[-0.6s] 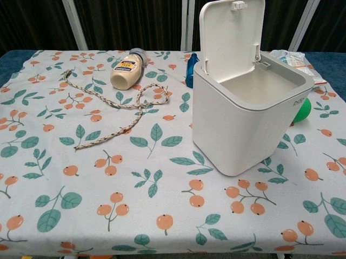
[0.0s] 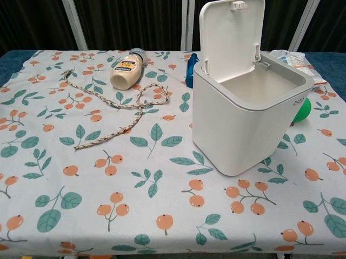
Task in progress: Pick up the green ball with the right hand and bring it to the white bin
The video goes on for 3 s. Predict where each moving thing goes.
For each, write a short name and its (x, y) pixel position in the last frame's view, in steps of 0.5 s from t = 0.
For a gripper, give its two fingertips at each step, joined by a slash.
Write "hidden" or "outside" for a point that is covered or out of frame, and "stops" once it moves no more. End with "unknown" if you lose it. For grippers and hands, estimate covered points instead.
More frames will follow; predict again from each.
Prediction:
green ball: (297, 108) (297, 108) (297, 108) (295, 107) (300, 87) (300, 51) (288, 37)
black robot gripper: outside (345, 100)/(326, 65) (309, 122)/(292, 84) (298, 120)/(288, 94) (303, 102)/(289, 76) (305, 70)/(281, 41) (294, 60)/(267, 28)

